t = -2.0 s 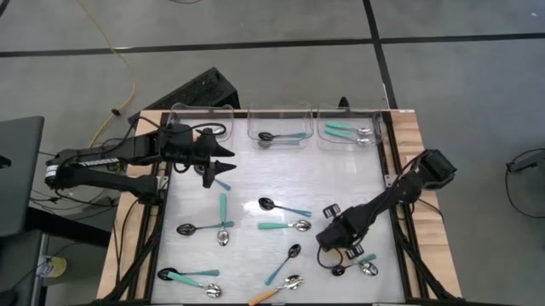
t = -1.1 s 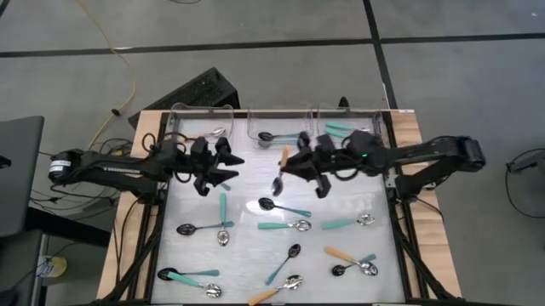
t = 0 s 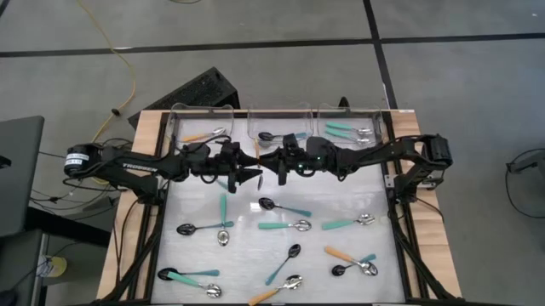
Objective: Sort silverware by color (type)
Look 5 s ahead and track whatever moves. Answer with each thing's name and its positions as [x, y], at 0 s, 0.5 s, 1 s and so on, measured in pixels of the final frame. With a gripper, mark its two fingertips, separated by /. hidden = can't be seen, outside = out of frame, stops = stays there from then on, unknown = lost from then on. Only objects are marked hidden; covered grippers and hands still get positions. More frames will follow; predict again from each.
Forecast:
orange-handled silver spoon: [259, 166] [259, 166] [259, 166] [228, 125] [215, 121] [207, 126] stops
robot's left gripper: [263, 163]/[263, 172] [263, 165]/[263, 168] [263, 165]/[263, 166] [232, 127]/[233, 129] [206, 109]/[207, 108] [201, 120]/[201, 119] [199, 121]/[199, 118] [203, 120]/[203, 111] [223, 101]/[229, 97] [234, 177]/[236, 186] [214, 173]/[211, 184]
robot's right gripper: [256, 160]/[256, 158] [256, 159]/[257, 158] [258, 168]/[259, 160] [278, 167]/[279, 157] [280, 177]/[281, 165] [282, 182]/[281, 169] [285, 187]/[285, 174] [284, 186]/[284, 174] [288, 198]/[287, 185] [291, 212]/[291, 198] [289, 208]/[290, 195]

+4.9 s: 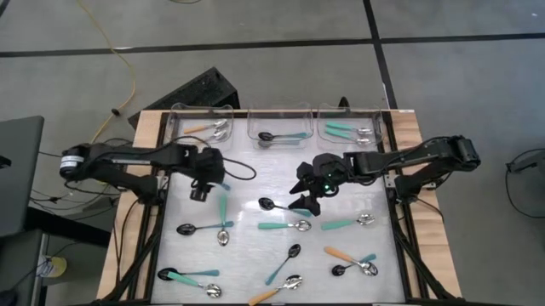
blue-handled black spoon: [212, 177] [212, 177] [212, 176] [220, 173] [257, 145] [277, 127] [277, 130] [279, 134] stops
robot's left gripper: [218, 173]/[215, 184] [211, 172]/[207, 182] [212, 176]/[211, 179] [215, 171]/[215, 171] [263, 147]/[263, 147] [282, 121]/[282, 121] [277, 129]/[277, 130] [279, 130]/[279, 134] [263, 118]/[264, 123] [228, 133]/[229, 139] [222, 163]/[222, 168]
robot's right gripper: [289, 208]/[290, 194] [290, 209]/[290, 195] [291, 210]/[291, 196] [291, 210]/[292, 196] [303, 215]/[303, 201] [311, 197]/[314, 183] [311, 195]/[316, 181] [311, 195]/[316, 181] [314, 203]/[317, 189] [327, 240]/[324, 222] [342, 241]/[339, 223]

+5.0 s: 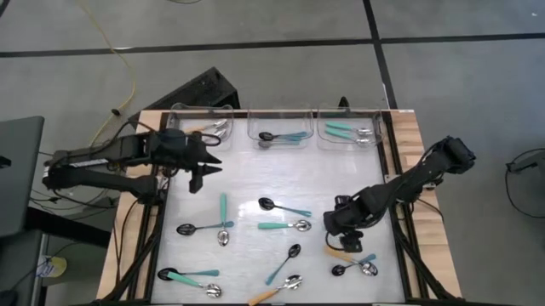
green-handled silver spoon: [348, 223] [348, 223] [346, 218] [343, 211] [336, 155] [342, 128] [347, 128] stops
robot's left gripper: [222, 163]/[222, 168] [233, 168]/[233, 173] [233, 166]/[234, 172] [231, 164]/[233, 170] [231, 162]/[233, 168] [230, 161]/[232, 166] [229, 157]/[231, 161] [226, 163]/[228, 168] [212, 187]/[216, 190] [217, 200]/[222, 202] [215, 219]/[216, 228]
robot's right gripper: [342, 241]/[339, 223] [348, 229]/[347, 213] [344, 224]/[344, 214] [340, 219]/[340, 216] [325, 153]/[325, 150] [339, 129]/[339, 127] [342, 132]/[343, 129] [344, 138]/[349, 128] [332, 137]/[339, 129] [318, 167]/[322, 156] [314, 183]/[316, 170]

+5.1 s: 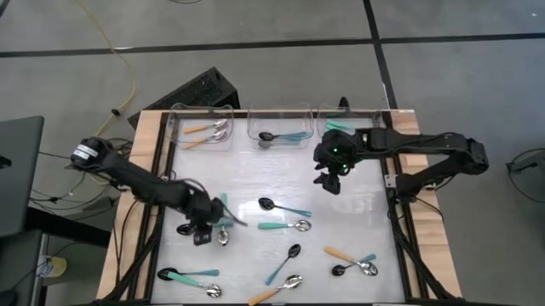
blue-handled black spoon: [204, 227] [195, 226] [187, 225] [213, 199] [252, 162] [284, 128] stops
robot's left gripper: [211, 222]/[211, 232] [204, 223]/[204, 233] [189, 231]/[189, 231] [204, 210]/[204, 210] [269, 127]/[269, 127] [285, 119]/[285, 119] [274, 126]/[274, 130] [260, 113]/[262, 121] [219, 152]/[219, 159] [214, 174]/[213, 181] [217, 175]/[215, 182]
robot's right gripper: [314, 183]/[316, 170] [312, 182]/[314, 169] [311, 180]/[313, 168] [307, 179]/[309, 166] [304, 181]/[307, 169] [305, 190]/[309, 178] [307, 197]/[311, 184] [303, 200]/[306, 186] [277, 208]/[280, 195] [284, 236]/[285, 222] [293, 227]/[294, 219]

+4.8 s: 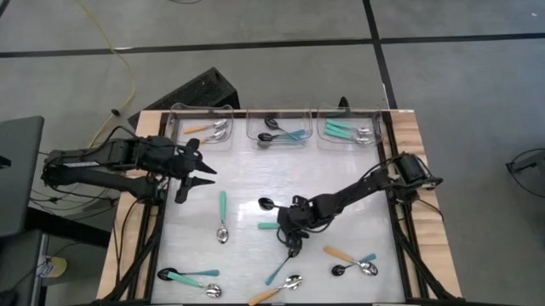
green-handled silver spoon: [285, 225] [280, 222] [316, 169] [345, 131] [348, 133] stops
orange-handled silver spoon: [352, 260] [352, 260] [352, 260] [352, 260] [352, 260] [352, 260] [352, 260] [351, 260] [350, 260] [331, 238] [311, 215]
blue-handled black spoon: [353, 264] [353, 264] [353, 264] [353, 264] [353, 264] [353, 264] [353, 264] [353, 264] [353, 264] [353, 254] [353, 243]
robot's left gripper: [217, 175]/[215, 182] [217, 174]/[216, 181] [222, 164]/[222, 171] [228, 164]/[230, 170] [229, 162]/[231, 168] [229, 161]/[231, 167] [230, 157]/[230, 164] [234, 156]/[234, 164] [234, 157]/[234, 164] [234, 159]/[235, 166] [255, 176]/[253, 183]
robot's right gripper: [290, 230]/[292, 218] [288, 226]/[288, 224] [325, 155]/[325, 153] [354, 132]/[355, 130] [350, 134]/[350, 132] [352, 141]/[357, 130] [339, 207]/[344, 197] [343, 260]/[350, 250] [343, 262]/[348, 253] [342, 251]/[343, 248] [310, 219]/[310, 217]

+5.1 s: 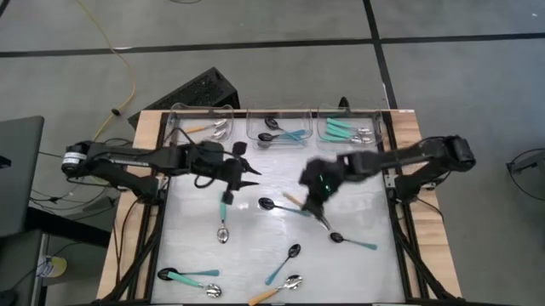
orange-handled silver spoon: [307, 211] [288, 199] [276, 194] [268, 192] [266, 191] [267, 192] [258, 181] [235, 155] [212, 128] [208, 128] [209, 133]
robot's left gripper: [261, 176]/[259, 183] [270, 177]/[268, 184] [268, 181]/[265, 187] [263, 182]/[259, 188] [260, 180]/[257, 184] [259, 181]/[258, 184] [251, 180]/[250, 182] [213, 135]/[213, 137] [194, 125]/[195, 128] [191, 126]/[196, 136] [216, 149]/[219, 158]
robot's right gripper: [301, 211]/[302, 209] [279, 195]/[279, 195] [270, 195]/[270, 194] [262, 191]/[262, 190] [259, 188]/[260, 188] [262, 188]/[262, 187] [266, 177]/[269, 175] [283, 156]/[286, 150] [286, 163]/[290, 154] [286, 165]/[290, 156] [286, 177]/[289, 167]

